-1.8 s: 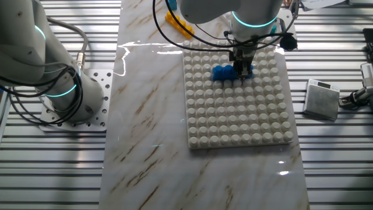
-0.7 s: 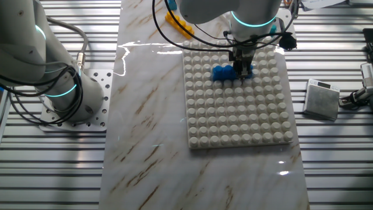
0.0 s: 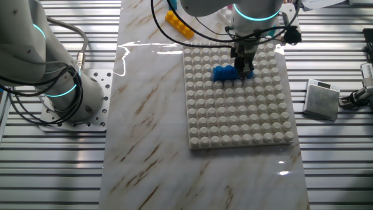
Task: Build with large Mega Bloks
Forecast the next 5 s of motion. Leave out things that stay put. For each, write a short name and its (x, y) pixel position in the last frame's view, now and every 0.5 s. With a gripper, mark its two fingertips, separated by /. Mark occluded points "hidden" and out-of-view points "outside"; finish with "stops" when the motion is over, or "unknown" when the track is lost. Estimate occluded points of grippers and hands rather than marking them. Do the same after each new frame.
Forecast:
gripper: (239, 63)/(240, 74) (239, 61)/(240, 62) (235, 65)/(235, 65) (233, 67)/(233, 67) (231, 68)/(231, 68) (230, 67)/(230, 67) (230, 67)/(230, 67) (232, 67)/(232, 67) (238, 67)/(238, 67) stops

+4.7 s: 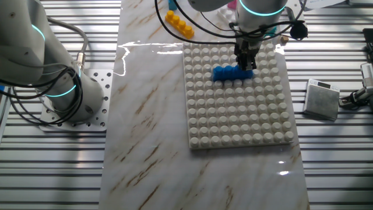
gripper: (240, 66)/(240, 66) (240, 66)/(240, 66) (242, 56)/(242, 56) (244, 54)/(244, 54) (244, 54)/(244, 54) (244, 51)/(244, 51) (240, 35)/(240, 35) (235, 28)/(235, 28) (234, 28)/(234, 28) (234, 26)/(234, 26) (235, 17)/(235, 17)

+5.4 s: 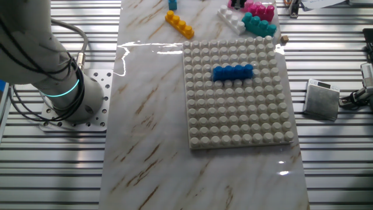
gripper: (236, 10)/(236, 10) (236, 10)/(236, 10) (235, 10)/(235, 10) (235, 10)/(235, 10) (235, 11)/(235, 11) (237, 9)/(236, 14) (237, 9)/(237, 14) (238, 7)/(238, 11) (235, 5)/(235, 9) (230, 5)/(230, 10) (223, 6)/(223, 11)

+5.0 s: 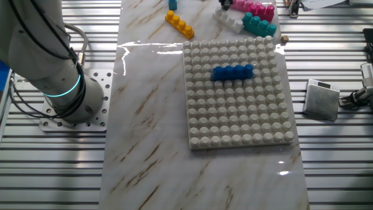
gripper: (222, 6)/(222, 11) (217, 8)/(217, 12) (217, 10)/(217, 14) (218, 8)/(219, 13) (220, 8)/(220, 13) (219, 14)/(220, 18) (219, 14)/(220, 18) (227, 13)/(228, 18) (228, 19)/(229, 24) (226, 21)/(228, 29) (225, 22)/(228, 30)

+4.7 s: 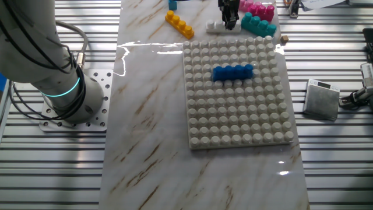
white four-stud block: (224, 26) (224, 26) (224, 26) (223, 26) (223, 23) (224, 18) (226, 14) (227, 10) (230, 17) (236, 33) (236, 39)
gripper: (225, 21)/(227, 30) (226, 22)/(228, 31) (226, 22)/(228, 31) (227, 24)/(228, 29) (226, 21)/(228, 27) (230, 13)/(231, 18) (230, 7)/(232, 12) (230, 7)/(232, 12) (236, 13)/(237, 19) (241, 33)/(243, 39) (240, 34)/(242, 40)

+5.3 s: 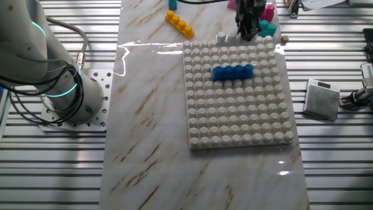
white four-stud block: (236, 38) (238, 47) (236, 57) (234, 59) (232, 62) (232, 63) (233, 64) (233, 65) stops
gripper: (242, 37)/(244, 43) (241, 50)/(243, 56) (237, 55)/(239, 61) (235, 58)/(237, 64) (235, 59)/(237, 66) (236, 60)/(238, 66) (237, 61)/(239, 67) stops

